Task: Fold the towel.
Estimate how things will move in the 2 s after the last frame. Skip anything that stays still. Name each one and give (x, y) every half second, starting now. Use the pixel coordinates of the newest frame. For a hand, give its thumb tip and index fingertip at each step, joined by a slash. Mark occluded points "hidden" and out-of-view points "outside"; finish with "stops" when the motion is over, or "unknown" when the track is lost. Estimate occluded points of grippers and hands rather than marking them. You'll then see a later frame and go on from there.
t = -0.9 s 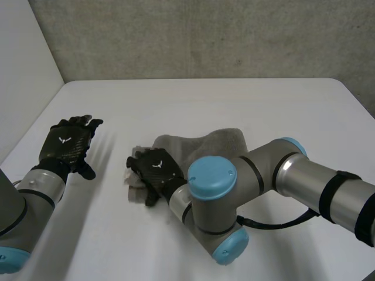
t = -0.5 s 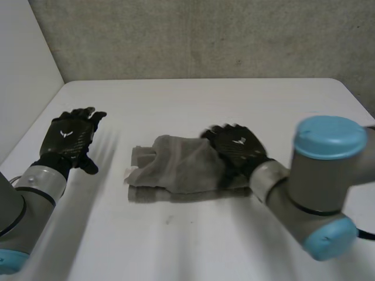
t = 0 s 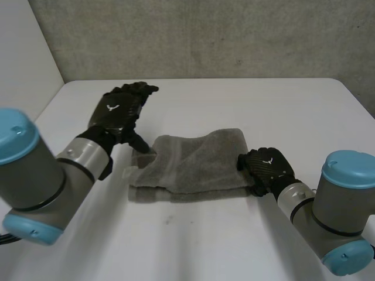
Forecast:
gray towel: (189, 167) (189, 167) (206, 169) (185, 175) (185, 175)
left robot hand: (146, 150)/(157, 88) (160, 157)/(167, 108) (146, 179)/(152, 129) (113, 157)/(114, 101) (151, 143)/(152, 84)
right robot hand: (250, 190)/(240, 167) (245, 187)/(238, 169) (266, 171)/(263, 154) (163, 208)/(141, 188) (216, 164)/(197, 108)

